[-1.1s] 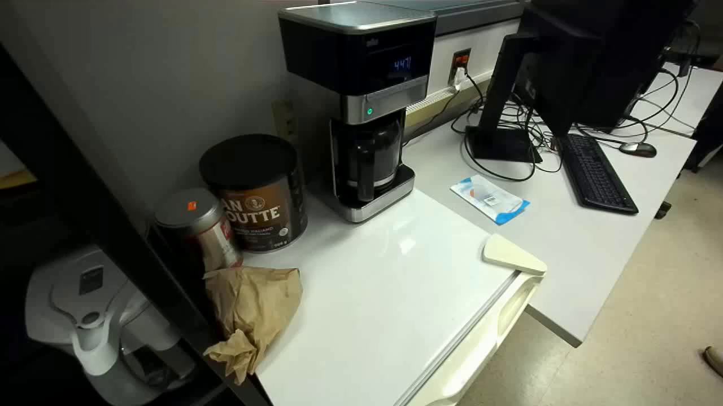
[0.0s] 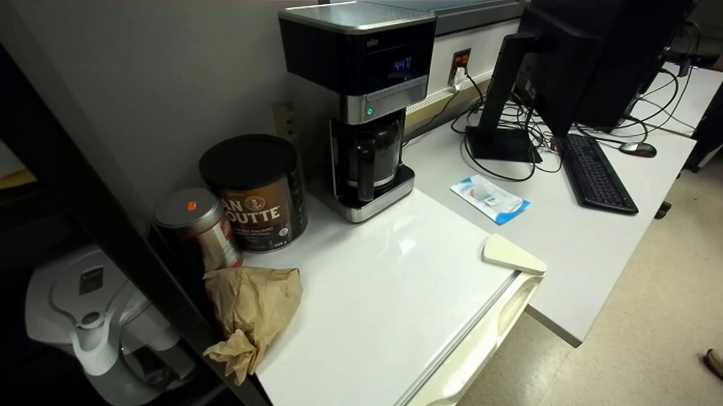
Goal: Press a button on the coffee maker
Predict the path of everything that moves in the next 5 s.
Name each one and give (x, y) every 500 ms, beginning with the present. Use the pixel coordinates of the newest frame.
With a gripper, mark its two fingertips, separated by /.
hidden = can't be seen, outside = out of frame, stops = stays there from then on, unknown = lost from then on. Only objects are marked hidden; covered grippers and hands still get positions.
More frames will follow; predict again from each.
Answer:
gripper: outside outside outside outside (681, 68)/(681, 70) (610, 17)/(610, 18) (548, 17)/(547, 18) (496, 49)/(496, 49) (463, 77)/(462, 78) (436, 81)/(436, 82) (420, 86)/(419, 86)

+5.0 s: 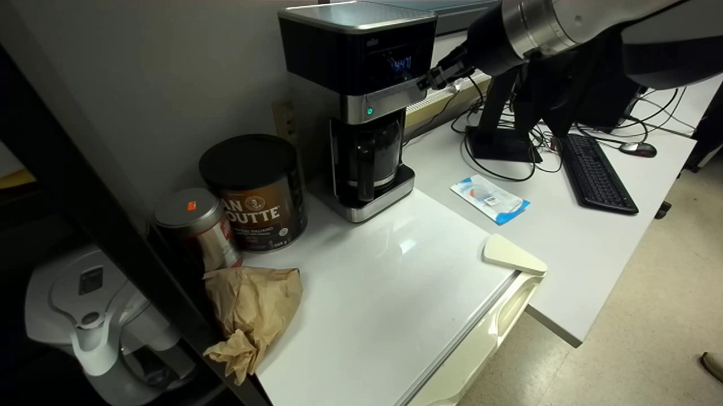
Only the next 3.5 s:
gripper: (420, 86)/(419, 86) (411, 84)/(410, 84) (408, 88)/(407, 88) (408, 88)/(407, 88) (408, 88)/(407, 89) (408, 91)/(408, 91) (409, 96)/(408, 97) (409, 100)/(409, 101)

